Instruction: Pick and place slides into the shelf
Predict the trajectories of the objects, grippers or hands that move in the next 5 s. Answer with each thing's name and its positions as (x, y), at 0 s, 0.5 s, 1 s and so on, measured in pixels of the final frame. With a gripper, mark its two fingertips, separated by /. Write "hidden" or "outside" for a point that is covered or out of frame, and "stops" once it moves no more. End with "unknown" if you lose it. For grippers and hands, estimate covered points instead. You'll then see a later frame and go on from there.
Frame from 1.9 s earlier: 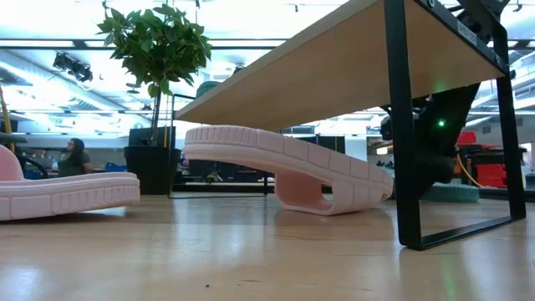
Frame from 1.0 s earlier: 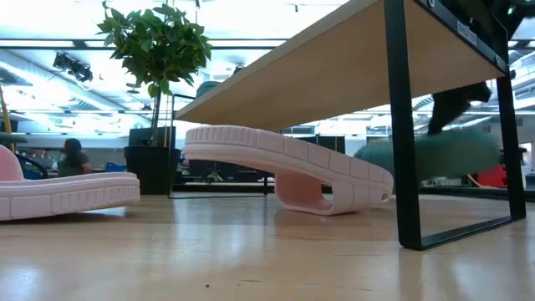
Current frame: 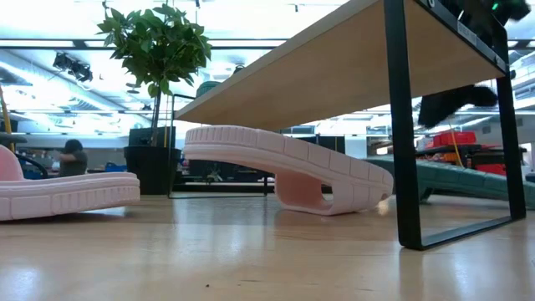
green slide sandal: (451, 181) (451, 181) (451, 181) (454, 179) (442, 170) (405, 112) (376, 35) hidden hidden (262, 83) (262, 83)
robot's right gripper: (419, 114)/(426, 118) (409, 129)/(420, 140) (390, 143)/(402, 159) (383, 156)/(387, 164) (388, 136)/(388, 137) (381, 65)/(381, 65) outside outside outside outside outside

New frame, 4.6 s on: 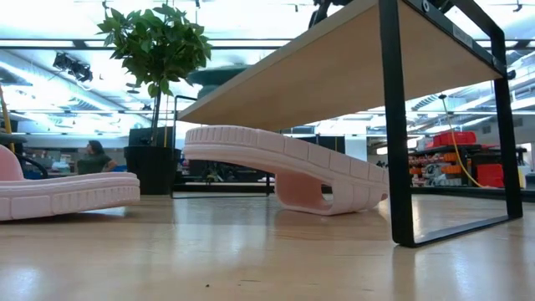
green slide sandal: (262, 83) (262, 83) (262, 84) (262, 84) (258, 81) (251, 78) (248, 83) stops
robot's right gripper: outside outside (327, 9)/(314, 10) (322, 71)/(300, 55) (316, 75)/(295, 58) (306, 87)/(290, 73) (305, 57)/(305, 57) (320, 40)/(319, 44) (289, 38)/(296, 61) (289, 53)/(297, 76) (289, 56)/(296, 79)

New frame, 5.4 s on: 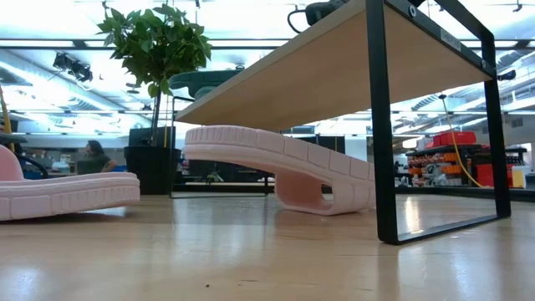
green slide sandal: (246, 86) (242, 85) (240, 86) (247, 78) (258, 67) (249, 58) (238, 55) stops
robot's right gripper: (288, 54)/(295, 78) (283, 64)/(290, 85) (284, 67)/(286, 75) (286, 57)/(286, 60) (295, 5)/(295, 5) outside outside (308, 21)/(287, 13) (265, 28)/(245, 8) (252, 21)/outside (244, 27)/(228, 10)

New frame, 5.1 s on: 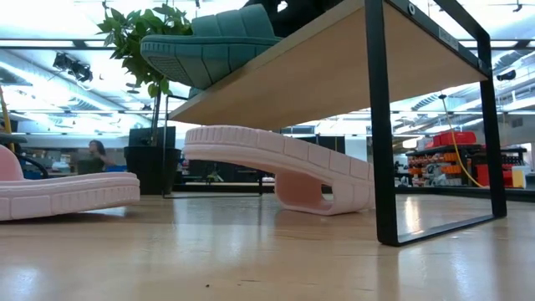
green slide sandal: (238, 55) (246, 54) (281, 20) (307, 23) (335, 35) (336, 42) (321, 49) (310, 60) (296, 72) (285, 78) (278, 81)
robot's right gripper: (241, 25)/(230, 13) (240, 27)/(239, 26) outside outside (343, 7)/(343, 7) (346, 28)/(347, 28) (338, 50)/(339, 50) (329, 62)/(330, 62) (321, 72)/(322, 72) (288, 66)/(298, 69) (289, 62)/(301, 66)

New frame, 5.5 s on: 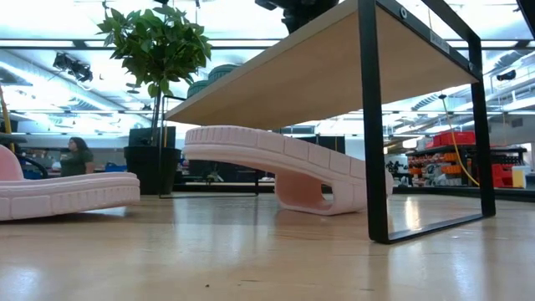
robot's left gripper: outside outside outside (164, 2)/outside (162, 1)/outside outside outside stops
robot's right gripper: (295, 63)/(304, 66) (296, 64)/(305, 66) (285, 60)/(299, 65) (295, 34)/(309, 41) (337, 41)/(347, 43) (303, 64)/(309, 66) (295, 90)/(295, 90) (289, 89)/(290, 90) (312, 88)/(312, 88) (313, 85)/(313, 86) (309, 84)/(309, 84)

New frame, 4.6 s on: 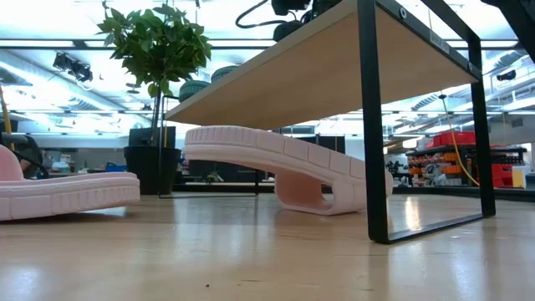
robot's left gripper: outside outside outside outside outside outside (130, 50)/(138, 35) (140, 63)/(160, 45) (184, 71)/(211, 32) (164, 107)/(204, 53) (161, 119)/(204, 66)
robot's right gripper: (313, 85)/(313, 85) (309, 84)/(309, 84) (342, 61)/(347, 63) (389, 20)/(393, 23) (458, 42)/(464, 45) (475, 79)/(481, 82) (466, 64)/(472, 69) (467, 57)/(469, 62) (467, 56)/(468, 61) (479, 52)/(481, 58) (480, 51)/(482, 57)

